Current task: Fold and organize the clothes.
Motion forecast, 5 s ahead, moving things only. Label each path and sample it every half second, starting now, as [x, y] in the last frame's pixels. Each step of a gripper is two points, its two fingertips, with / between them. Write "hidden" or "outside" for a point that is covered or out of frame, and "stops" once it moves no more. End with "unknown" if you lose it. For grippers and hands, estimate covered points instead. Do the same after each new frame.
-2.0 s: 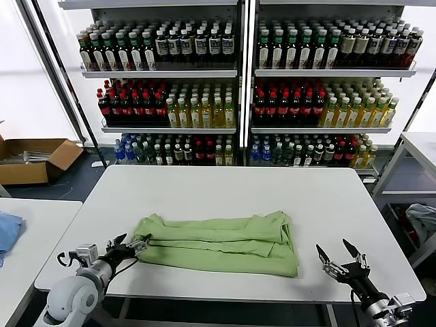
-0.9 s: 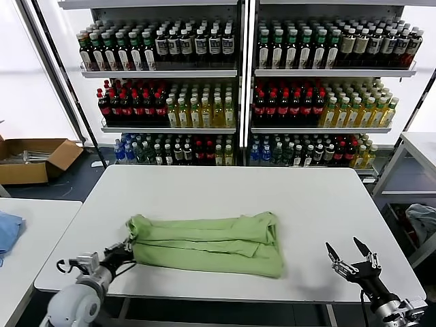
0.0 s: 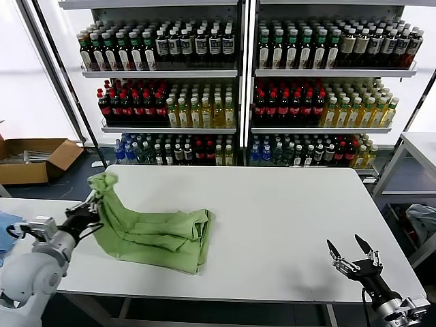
green polo shirt with red print: [153, 233] [168, 236] [173, 241] [175, 242] stops
robot's left gripper: [111, 194]/[113, 194] [161, 212]/[163, 213] [192, 238]/[196, 239] [194, 243]/[211, 249] [174, 227]/[197, 234] [193, 226]/[215, 232] [211, 232]/[233, 239] [190, 215]/[212, 220] [142, 214]/[165, 214] [138, 228]/[161, 227] [147, 238]/[161, 237]

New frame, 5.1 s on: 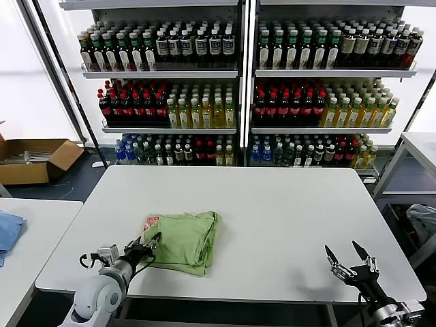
green polo shirt with red print: [177, 242] [172, 238] [129, 225] [91, 213] [121, 216] [174, 221] [196, 228] [197, 228] [204, 228] [215, 230] [234, 231]
robot's left gripper: [150, 238]/[161, 238] [147, 231]/[149, 230] [91, 208]/[93, 207] [69, 190]/[71, 189] [132, 198]/[134, 197] [202, 210]/[204, 209] [212, 215]/[225, 211] [158, 203]/[181, 199] [141, 212]/[164, 207] [138, 218]/[161, 211] [143, 221]/[166, 214]
robot's right gripper: [352, 242]/[325, 246] [351, 242]/[325, 245] [348, 240]/[322, 244] [351, 242]/[324, 245] [350, 246]/[324, 250] [352, 251]/[324, 254] [338, 244]/[311, 248] [272, 228]/[250, 233] [234, 228]/[219, 233] [232, 232]/[229, 234] [275, 233]/[271, 235]

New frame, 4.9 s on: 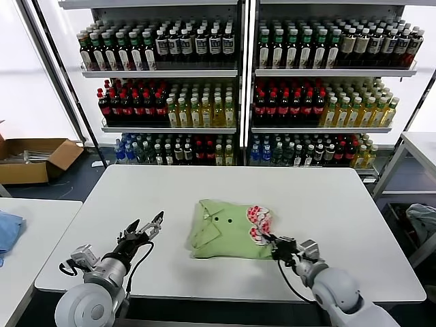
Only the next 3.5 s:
robot's left gripper: [141, 221]/[163, 213] [151, 225]/[173, 217] [149, 233]/[171, 224] [146, 233]/[169, 225] [142, 236]/[164, 228] [128, 230]/[150, 222] [110, 225]/[136, 221] [98, 225]/[126, 224]
robot's right gripper: [267, 234]/[265, 235] [282, 225]/[267, 232] [272, 229]/[250, 238] [264, 220]/[240, 227] [248, 213]/[226, 221] [268, 196]/[244, 205] [307, 219]/[280, 226] [322, 234]/[295, 241]

